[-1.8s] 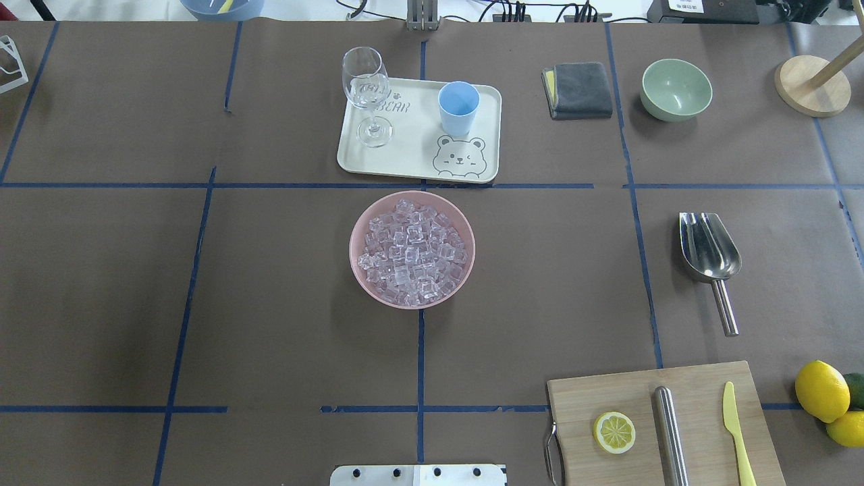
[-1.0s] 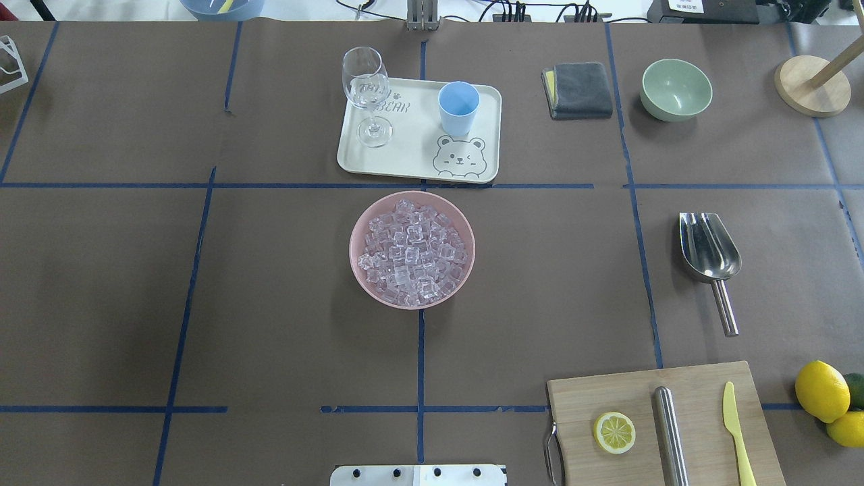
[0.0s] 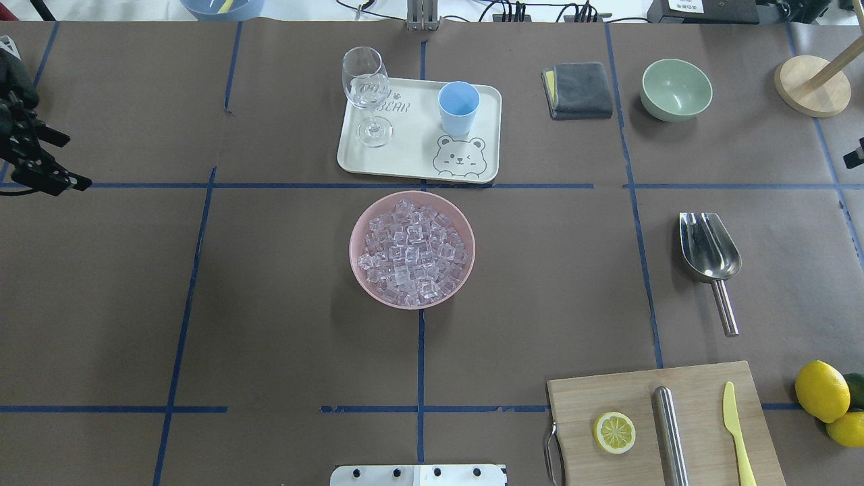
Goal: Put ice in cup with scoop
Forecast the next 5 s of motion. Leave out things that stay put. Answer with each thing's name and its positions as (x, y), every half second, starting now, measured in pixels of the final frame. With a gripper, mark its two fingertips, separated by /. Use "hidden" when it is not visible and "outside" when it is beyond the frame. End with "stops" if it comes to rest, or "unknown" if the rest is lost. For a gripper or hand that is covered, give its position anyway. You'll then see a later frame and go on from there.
metal scoop: (711, 262) (711, 262) (711, 262) (711, 262) (711, 262) (711, 262) (711, 262) (711, 262) (711, 262) (713, 259) (695, 213)
robot's left gripper: (64, 144)/(84, 184) (167, 171)/(175, 215) (252, 218)/(251, 264) (314, 255)/(307, 303) (324, 259)/(315, 307) (329, 255)/(321, 303) (331, 254)/(323, 302) stops
robot's right gripper: (846, 163)/outside (777, 172)/(827, 172) (750, 188)/(800, 189) (711, 212)/(762, 215) (701, 264)/(753, 267) (707, 283)/(759, 286) (692, 292)/(743, 294) (689, 298)/(737, 300) (701, 304)/(719, 304) (705, 302)/(716, 302) (693, 271)/(705, 272)

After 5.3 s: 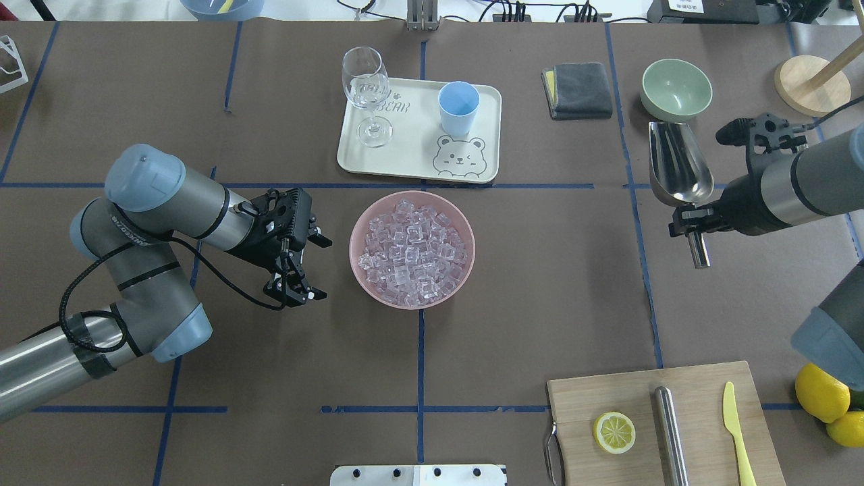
metal scoop: (683, 181) (647, 146) (591, 118) (569, 140) (556, 149) (542, 170) (529, 196) (517, 220) hidden hidden hidden
robot's left gripper: (328, 247)/(322, 295) (327, 247)/(322, 294) (327, 246)/(322, 293) (326, 245)/(321, 292) (326, 245)/(321, 292) (326, 245)/(323, 292) (336, 239)/(335, 284) (340, 235)/(341, 280) stops
robot's right gripper: (671, 233)/(682, 233) (631, 188)/(643, 185) (600, 173)/(612, 168) (597, 188)/(607, 179) (584, 193)/(592, 182) (584, 197)/(590, 185) (588, 217)/(592, 204) (579, 229)/(582, 215) (551, 212)/(552, 199) (546, 222)/(545, 209) (533, 227)/(532, 213)

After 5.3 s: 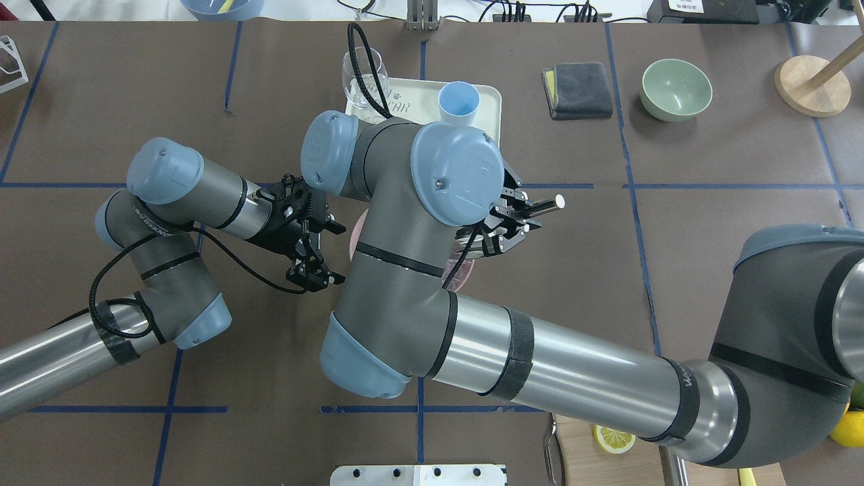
metal scoop: (479, 232) (476, 238) (475, 240) (470, 242) (463, 245) (459, 248) (455, 250) (450, 251) (447, 253) stops
robot's right gripper: (535, 225)/(534, 212) (530, 234)/(529, 220) (532, 240)/(530, 227) (526, 239)/(524, 226) (515, 242)/(514, 230) (511, 245)/(509, 233) (507, 247)/(506, 235) (502, 248)/(500, 236) (503, 251)/(502, 239) (505, 256)/(504, 244) (496, 261)/(495, 249)

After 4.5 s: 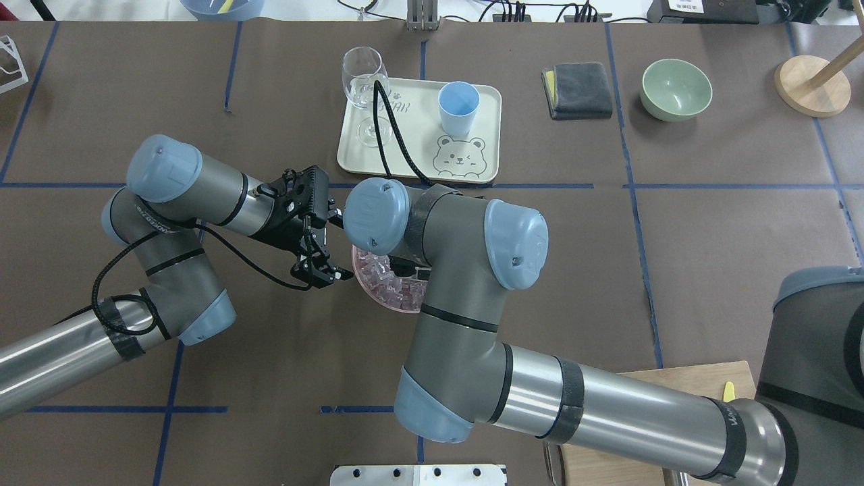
metal scoop: (444, 255) (443, 257) (443, 260) (445, 266) (450, 255) (461, 220) (513, 158) (524, 113) (521, 89) hidden hidden
clear ice cubes: (412, 255) (412, 256) (415, 258) (421, 262) (426, 248) (440, 214) (492, 151) (502, 105) (497, 80) hidden hidden
robot's left gripper: (349, 228)/(349, 275) (348, 228)/(348, 274) (347, 229)/(346, 275) (346, 228)/(346, 274) (346, 227)/(346, 273) (336, 222)/(337, 267) (288, 187)/(293, 231) (227, 149)/(238, 192) (149, 112)/(167, 155) (93, 93)/(119, 134) (8, 65)/(46, 102)
robot's right gripper: (505, 256)/(504, 244) (495, 261)/(495, 249) (491, 265)/(490, 254) (498, 273)/(499, 262) (502, 267)/(503, 255) (514, 235)/(515, 223) (552, 192)/(556, 181) (584, 162)/(590, 151) (564, 124)/(571, 114) (577, 110)/(583, 100) (581, 115)/(588, 106)

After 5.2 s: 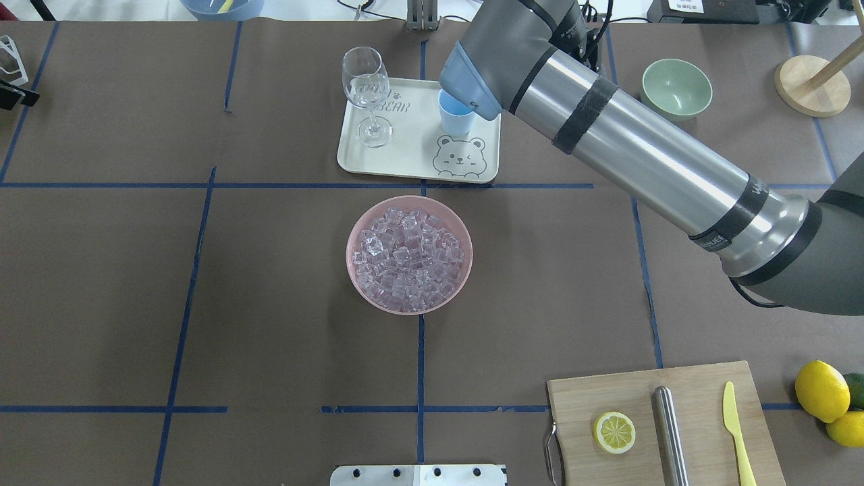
metal scoop: hidden hidden hidden (528, 96) (528, 96) (528, 96) hidden hidden (705, 119) (732, 160) (729, 190)
robot's left gripper: outside/(25, 103) outside outside outside outside outside outside outside outside outside outside
robot's right gripper: (582, 118)/(589, 109) (568, 133)/(575, 124) (574, 132)/(582, 122) (575, 127)/(583, 117) (575, 126)/(583, 116) (572, 124)/(580, 114) (588, 121)/(598, 112) (666, 137)/(677, 129) (733, 189)/(745, 183) (768, 232)/(779, 228) (768, 256)/(779, 253)

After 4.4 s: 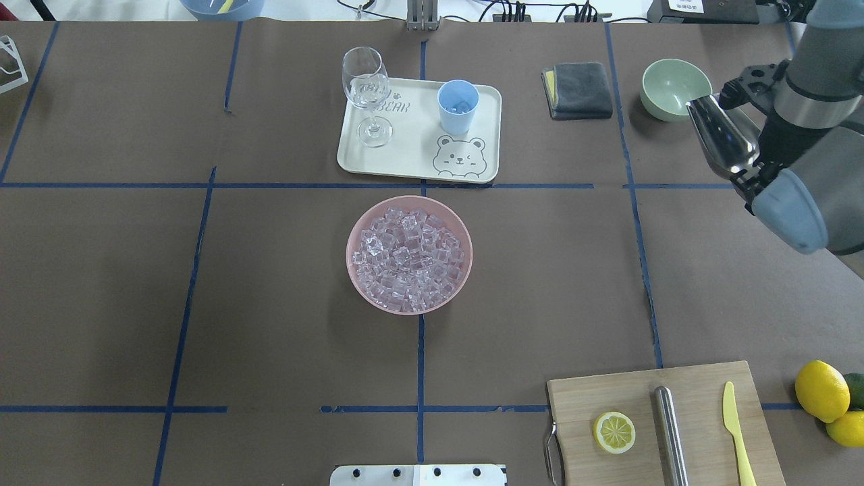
metal scoop: (733, 153) (730, 183) (726, 213) (721, 231) (713, 238) (706, 244) stops
robot's right gripper: (761, 224)/(772, 219) (776, 250)/(787, 247) (731, 272)/(741, 270) (717, 285)/(728, 283) (719, 293)/(732, 291) (716, 295)/(749, 292) (720, 264)/(773, 262) (783, 211)/(836, 200) (859, 186)/outside outside outside

